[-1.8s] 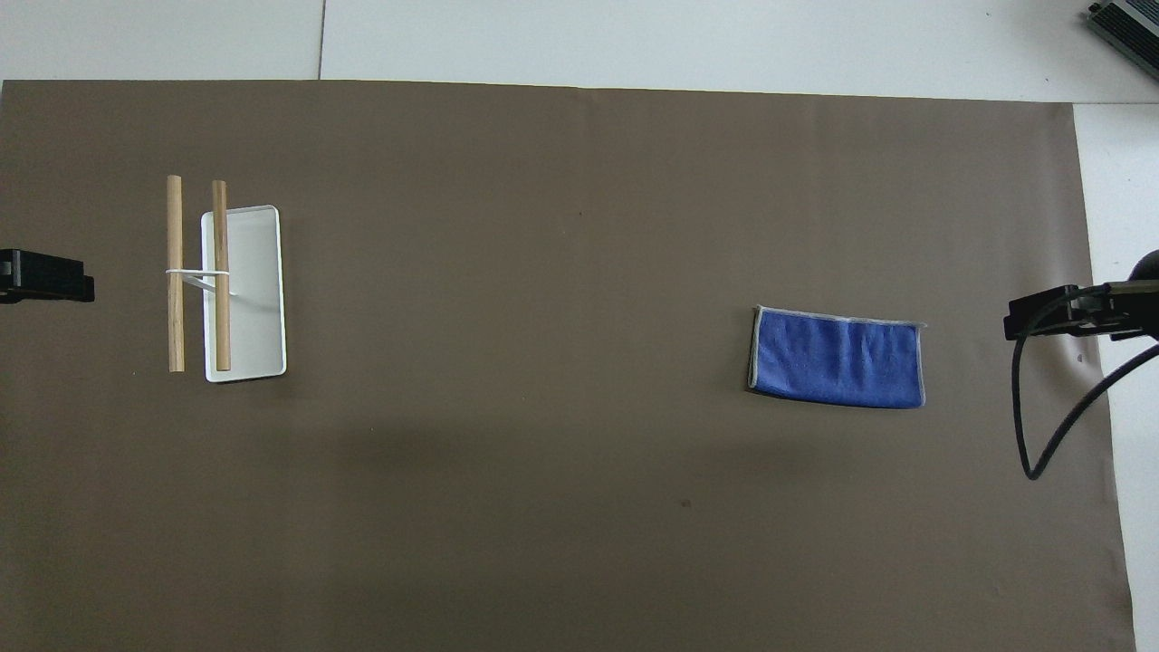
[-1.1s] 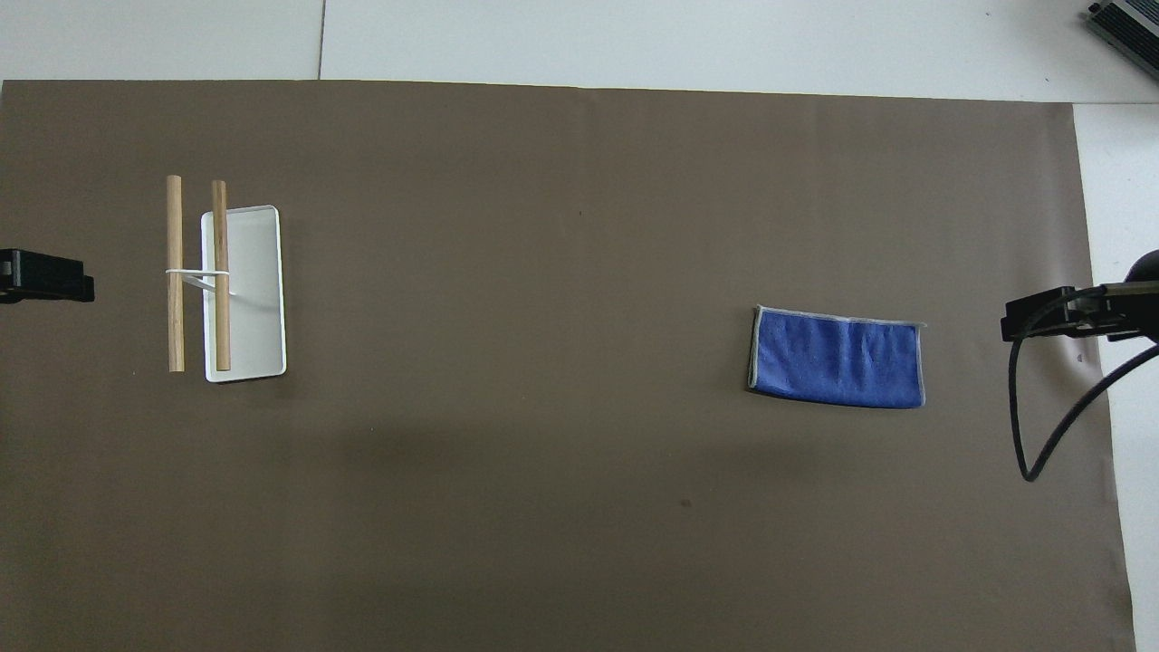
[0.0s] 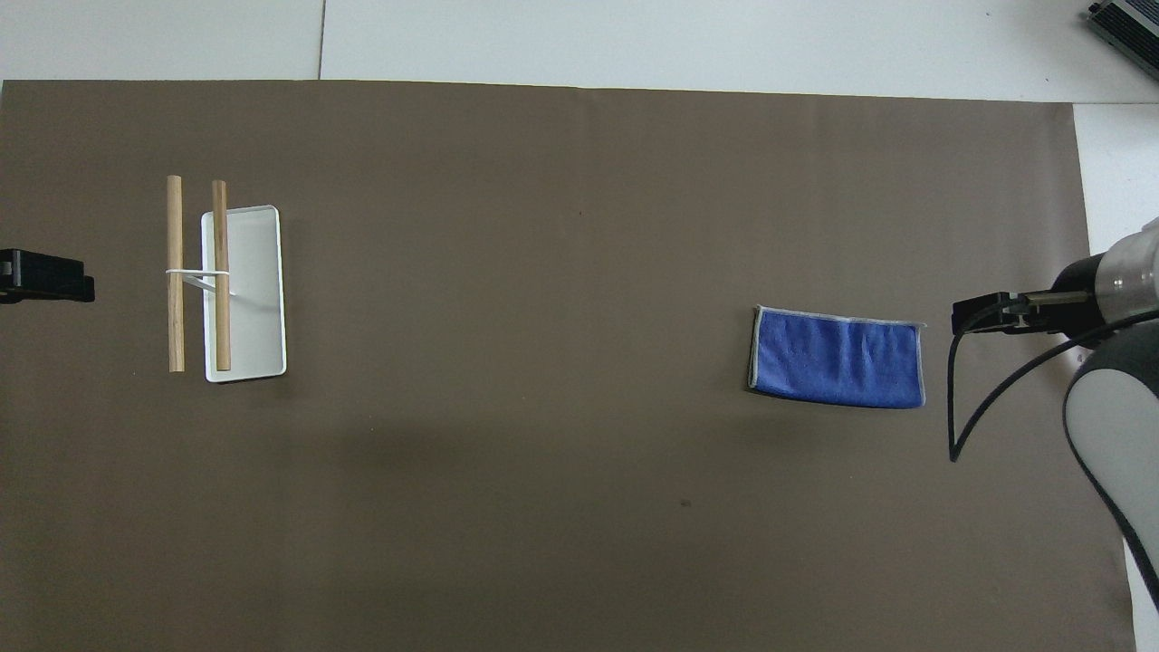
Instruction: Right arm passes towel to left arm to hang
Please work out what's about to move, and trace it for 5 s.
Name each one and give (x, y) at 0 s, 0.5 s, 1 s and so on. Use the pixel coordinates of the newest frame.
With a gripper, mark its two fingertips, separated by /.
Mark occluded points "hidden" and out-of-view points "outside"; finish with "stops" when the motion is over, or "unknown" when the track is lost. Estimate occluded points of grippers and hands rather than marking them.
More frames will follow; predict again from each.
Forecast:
blue towel: (837, 359) (837, 359) (837, 359) (837, 359) (819, 344) (774, 284) (727, 227) (683, 209) (600, 202) (546, 204) (517, 217)
robot's left gripper: (80, 287)/outside (80, 287)/outside (80, 287)/outside (80, 287)/outside (80, 287)/outside (80, 287)/outside (80, 287)/outside (98, 292)/outside (188, 293)/(99, 322) (295, 196)/(260, 272) (391, 181)/(381, 261)
robot's right gripper: (1013, 318)/(930, 319) (899, 319)/(834, 321) (876, 341)/(816, 339) (863, 345)/(823, 345) (833, 335)/(828, 335) (808, 274)/(804, 274) (752, 209)/(749, 207) (685, 181)/(684, 176) (595, 178)/(595, 172) (579, 184)/(580, 178) (541, 201)/(542, 195)

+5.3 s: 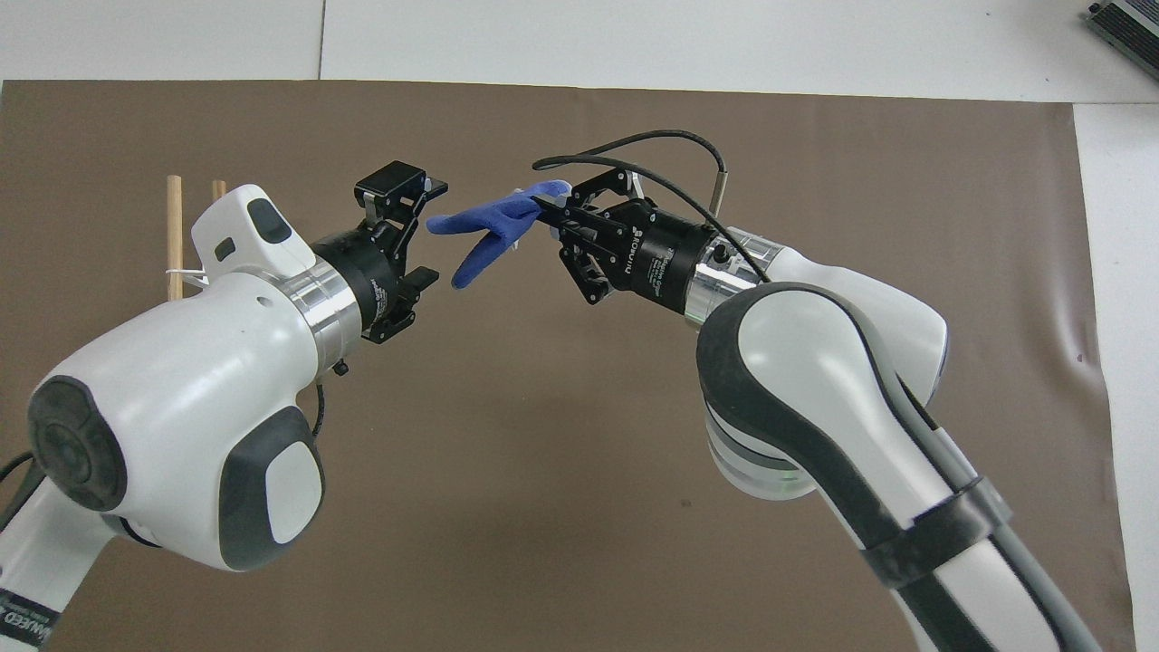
blue towel: (494, 226) (485, 230) (486, 229) (488, 229) (489, 230) (489, 229) (459, 243) (355, 232) (254, 227) (214, 241) (193, 242)
robot's left gripper: (434, 184)/(427, 265) (470, 191)/(465, 254) (444, 185)/(440, 222) (425, 187)/(422, 206) (441, 184)/(433, 222) (438, 202)/(438, 204) (407, 191)/(407, 192) (267, 166)/(267, 168) (149, 183)/(149, 185) (108, 205)/(109, 207) (63, 212)/(64, 214)
robot's right gripper: (532, 207)/(532, 201) (523, 213)/(524, 208) (523, 214)/(524, 208) (524, 214)/(524, 208) (524, 214)/(524, 208) (524, 214)/(524, 208) (533, 227)/(537, 187) (631, 243)/(600, 188) (767, 236)/(706, 217) (863, 239)/(786, 231) (989, 292)/(899, 272)

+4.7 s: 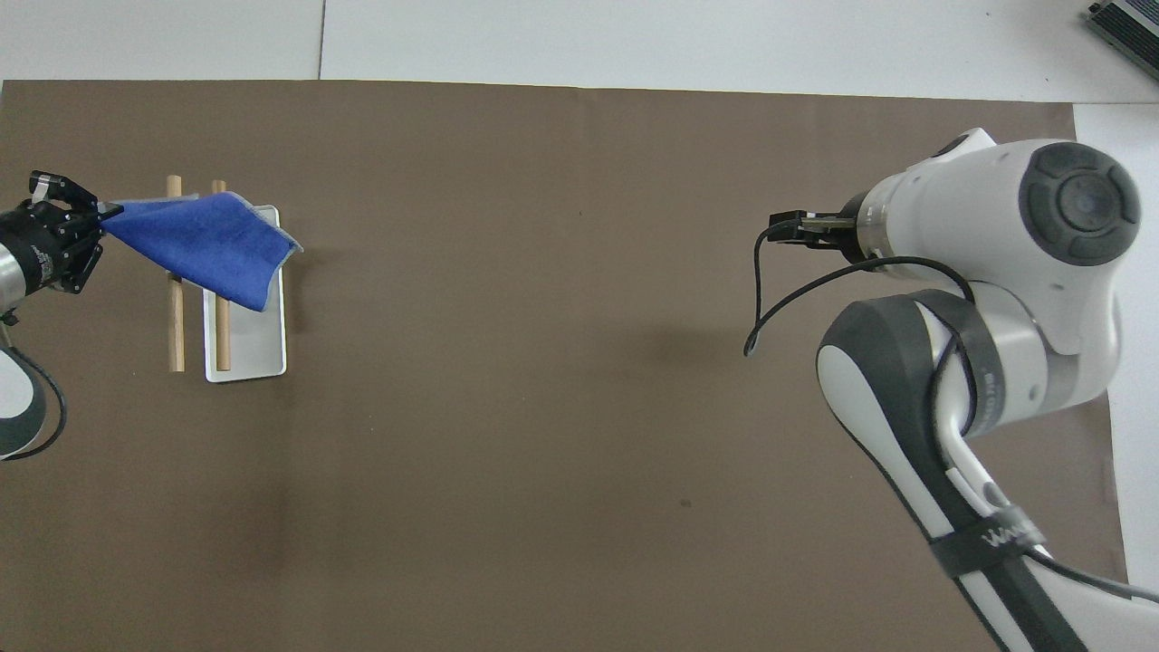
blue towel: (210, 243) (183, 241) (194, 247) (203, 250) (212, 250) stops
robot's left gripper: (90, 207)/(90, 209) (50, 216)/(50, 218) (84, 261)/(84, 262) (127, 283)/(127, 287) (119, 273)/(109, 318) (135, 278)/(100, 317) (93, 293)/(27, 322) (97, 296)/outside (98, 283)/outside (91, 258)/outside (117, 259)/(4, 275)
robot's right gripper: (928, 251)/(844, 238) (1029, 310)/(935, 288) (1111, 321)/(1011, 305) (1115, 328)/(1015, 315) (1124, 330)/(1025, 316) (1122, 331)/(1023, 317) (1111, 345)/(1014, 332) stops

